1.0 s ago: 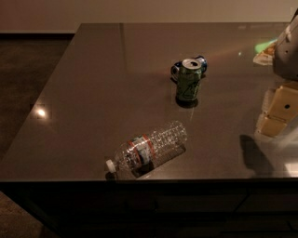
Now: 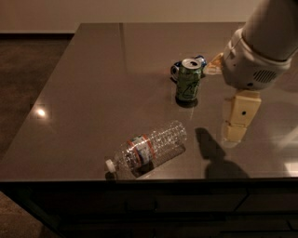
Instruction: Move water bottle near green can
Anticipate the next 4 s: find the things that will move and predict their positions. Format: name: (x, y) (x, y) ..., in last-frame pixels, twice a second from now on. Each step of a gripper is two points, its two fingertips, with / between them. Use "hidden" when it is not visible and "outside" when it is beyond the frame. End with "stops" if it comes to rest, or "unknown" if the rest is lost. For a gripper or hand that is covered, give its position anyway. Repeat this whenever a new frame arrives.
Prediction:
clear plastic water bottle: (149, 147) (149, 147) (149, 147) (150, 145) (155, 141) (166, 124) (178, 112) (188, 102) (190, 98)
robot gripper: (230, 145)/(205, 71) (214, 150)/(191, 88) (199, 155)/(177, 105) (189, 155)/(170, 117) (189, 144)/(178, 118) (200, 128)/(190, 104) (210, 117)/(201, 94) (219, 108)/(212, 87) (220, 107)/(214, 85)

